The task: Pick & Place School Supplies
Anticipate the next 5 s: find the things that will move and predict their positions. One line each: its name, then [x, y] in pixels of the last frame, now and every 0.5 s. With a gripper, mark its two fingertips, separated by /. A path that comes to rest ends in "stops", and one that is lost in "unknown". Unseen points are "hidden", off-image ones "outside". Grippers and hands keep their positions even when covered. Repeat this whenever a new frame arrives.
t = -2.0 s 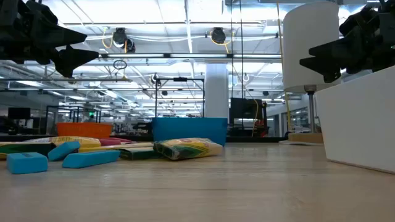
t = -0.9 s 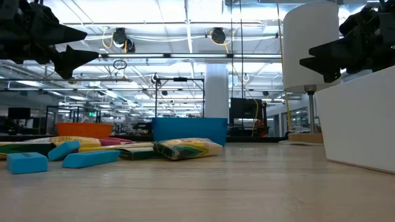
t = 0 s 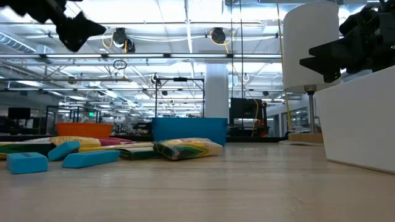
blue eraser: hidden hidden hidden hidden hidden hidden hidden hidden [74, 51] [179, 12] [217, 26]
robot's left gripper: [106, 30]/outside [33, 50]/outside outside outside outside outside outside outside [65, 54]/[66, 51] [186, 32]/[188, 31] [234, 39]/[235, 37]

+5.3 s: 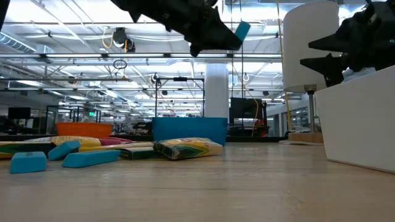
blue eraser: [239, 35] [247, 41] [250, 39] [251, 36] [251, 37] [250, 38] [249, 39] [249, 39] [249, 38] [254, 25] [318, 24]
robot's left gripper: [239, 48]/[240, 46] [247, 55]/[248, 54] [251, 47]/[251, 46] [251, 48]/[252, 46] [251, 48]/[252, 46] [250, 50]/[250, 49] [250, 50]/[250, 49] [250, 51]/[250, 49] [249, 52]/[250, 49] [241, 44]/[244, 31] [198, 32]/[200, 14]
robot's right gripper: [309, 51]/[302, 63] [307, 52]/[301, 65] [302, 41]/[296, 54] [299, 30]/[290, 45] [281, 33]/[274, 47] [265, 29]/[259, 42] [255, 22]/[250, 36] [252, 29]/[249, 38] [251, 31]/[250, 33] [253, 22]/[252, 24] [300, 6]/[297, 9]

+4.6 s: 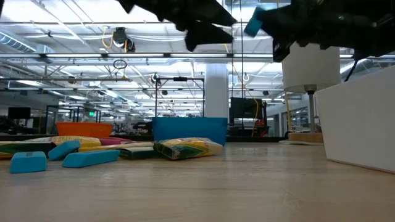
blue eraser: [256, 22] [334, 25] [381, 27] hidden hidden hidden hidden hidden hidden hidden hidden
robot's left gripper: [230, 40]/[232, 24] [189, 39]/[192, 22] [178, 55]/[184, 39] [178, 57]/[183, 39] [178, 57]/[183, 40] [178, 58]/[183, 41] [178, 58]/[181, 38] [173, 63]/[173, 41] [128, 67]/[123, 35] [64, 130]/[80, 113] [39, 166]/[74, 162]
robot's right gripper: [259, 14]/[257, 16] [320, 8]/[316, 11] [375, 69]/[370, 71] [394, 118]/[388, 118] outside/[387, 120] outside/[383, 121] outside/[379, 58] outside outside outside outside

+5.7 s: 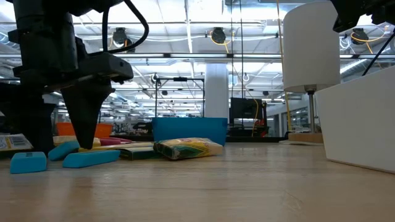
blue eraser: [64, 150] [55, 149] [52, 148] [54, 143] [88, 111] [153, 54] [210, 10] [231, 20] [242, 30] stops
robot's left gripper: [37, 165]/[73, 163] [43, 166]/[59, 165] [42, 166]/[54, 166] [53, 149]/[59, 148] [90, 117]/[94, 116] [185, 36]/[187, 33] [208, 16]/[210, 13] [234, 20]/[235, 18] [244, 30]/[245, 27] [245, 28]/[246, 25] [245, 27]/[246, 24]
robot's right gripper: outside outside outside outside outside outside/[311, 13] [296, 24]/[285, 36] [276, 20]/[269, 34] [257, 19]/[251, 36] [247, 12]/[241, 29] [247, 16]/[242, 28]

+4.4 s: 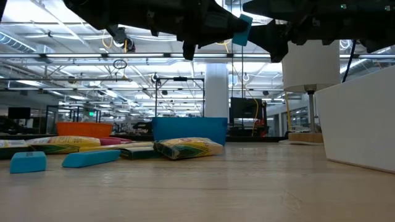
blue eraser: [242, 30] [242, 29] [243, 28] [243, 28] [242, 27] [298, 12] [344, 0] hidden hidden hidden hidden
robot's left gripper: [245, 28]/[246, 26] [245, 27]/[246, 24] [245, 27]/[246, 24] [245, 27]/[246, 24] [244, 28]/[247, 22] [221, 16]/outside [191, 57]/[201, 40] [183, 69]/[194, 52] stops
robot's right gripper: [247, 14]/[240, 32] [247, 16]/[242, 29] [246, 17]/[243, 25] [245, 17]/[244, 21] [246, 15]/[245, 17] [257, 8]/[256, 11] outside/[371, 2] outside outside outside outside/[371, 32]

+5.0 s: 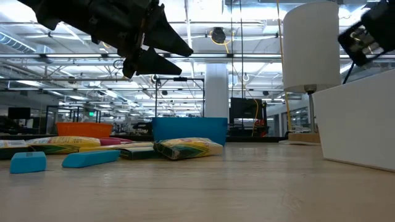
blue eraser: [28, 163] [28, 163] [28, 163] [28, 163] [28, 163] [23, 158] [15, 156] stops
robot's left gripper: [182, 71]/[193, 53] [163, 83]/[161, 48] [93, 108]/[100, 85] outside [57, 135]/[23, 146] [50, 149]/outside [70, 158]/[53, 174] [27, 158]/outside outside outside [2, 163]/outside
robot's right gripper: outside/[378, 35] outside outside outside outside outside stops

